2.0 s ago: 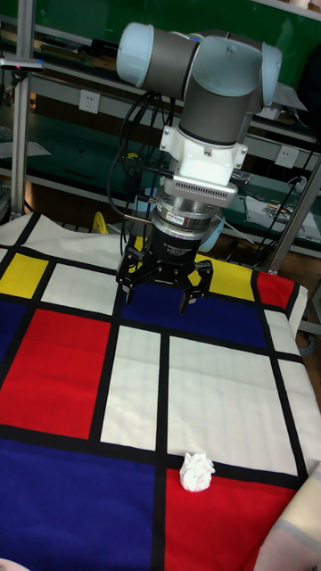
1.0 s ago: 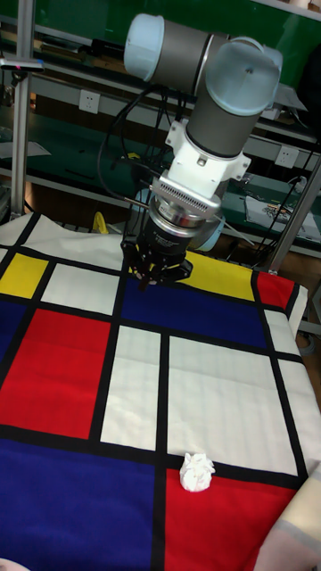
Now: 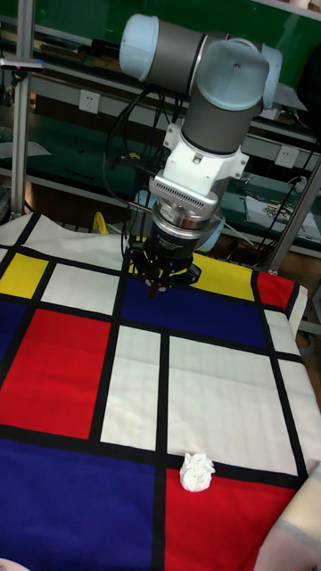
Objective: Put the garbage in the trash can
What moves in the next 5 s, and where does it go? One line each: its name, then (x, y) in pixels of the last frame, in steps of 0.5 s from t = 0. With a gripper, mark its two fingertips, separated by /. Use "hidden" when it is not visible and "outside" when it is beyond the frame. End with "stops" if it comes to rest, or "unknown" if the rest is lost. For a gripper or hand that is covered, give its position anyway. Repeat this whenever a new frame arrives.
black two-finger gripper: (149, 297)/(153, 298) (157, 307)/(164, 309) (166, 321)/(176, 323) (174, 338)/(185, 340) (179, 354)/(190, 356) (176, 355)/(185, 357) (174, 356)/(180, 358) (173, 356)/(177, 358) (173, 355)/(177, 356) stops

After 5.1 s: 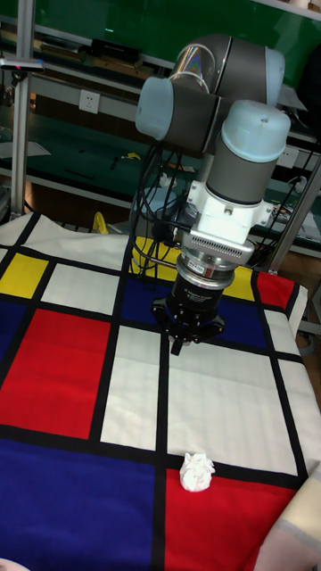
black two-finger gripper: (173, 353)/(177, 355) (174, 353)/(179, 354) (177, 354)/(182, 355) (183, 360)/(191, 361) (190, 366)/(201, 367) (196, 378)/(210, 379) (200, 414)/(217, 415) (202, 438)/(222, 439) (200, 447)/(226, 447) (198, 456)/(229, 455) (194, 465)/(228, 463)

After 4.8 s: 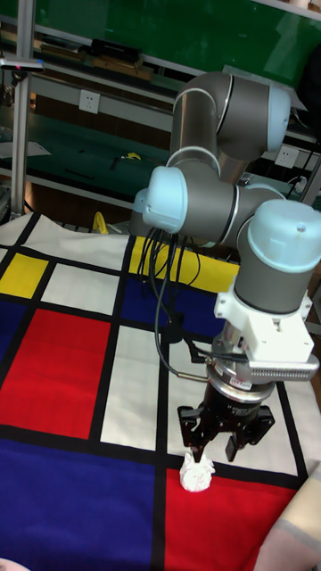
crumpled white paper ball: (197, 472) (197, 472) (197, 472) (197, 472) (196, 473) (194, 479) (193, 474) (191, 462) (186, 449) (174, 428) (163, 407)
black two-finger gripper: (197, 461)/(231, 460) (190, 470)/(224, 468) (186, 475)/(220, 472) (183, 478)/(217, 475) (182, 481)/(213, 477) (187, 483)/(206, 481) (188, 475)/(202, 474) (187, 462)/(201, 461) (182, 448)/(195, 447) (169, 427)/(182, 428) (157, 407)/(169, 409)

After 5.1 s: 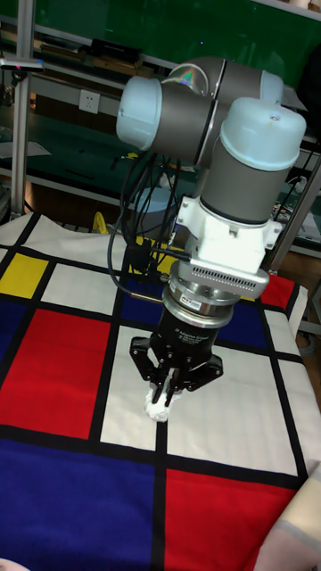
crumpled white paper ball: (160, 403) (132, 386) (104, 368) (78, 350) (60, 341) (46, 339) (32, 336) (9, 306) hidden hidden hidden
black two-finger gripper: (154, 402)/(167, 405) (125, 386)/(138, 389) (97, 370)/(109, 372) (70, 352)/(82, 354) (51, 343)/(63, 346) (36, 341)/(48, 343) (21, 338)/(33, 341) (6, 307)/(9, 311) (0, 292)/(0, 296) (0, 287)/(0, 291) (0, 282)/(0, 286)

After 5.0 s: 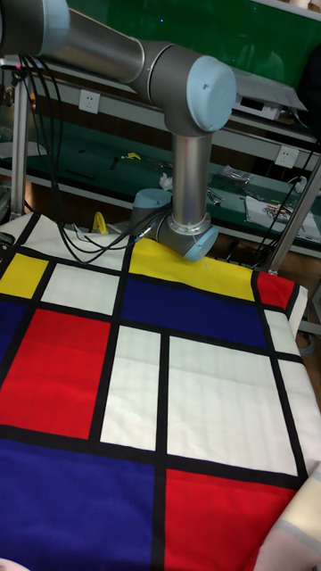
black two-finger gripper: (0, 282)/(0, 286) outside outside outside outside (0, 305)/(0, 309) (0, 307)/(0, 310) (0, 308)/(0, 312) (0, 307)/(0, 313) (0, 305)/(0, 313) (0, 301)/(0, 312)

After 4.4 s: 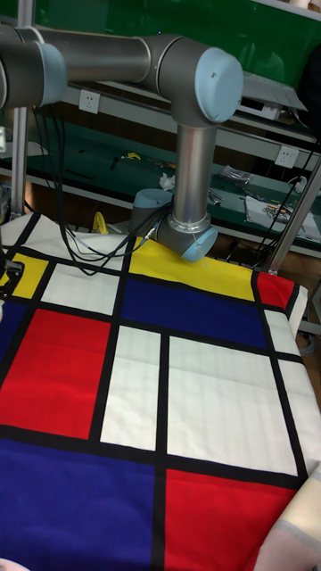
black two-finger gripper: (0, 306)/(0, 314) (0, 302)/(0, 312) (0, 298)/(0, 311) (0, 295)/(0, 309) (0, 293)/(0, 307) (0, 292)/(0, 306) (0, 291)/(0, 305) (0, 292)/(0, 304) (0, 294)/(0, 302) (0, 296)/(0, 300) (0, 299)/(0, 303)

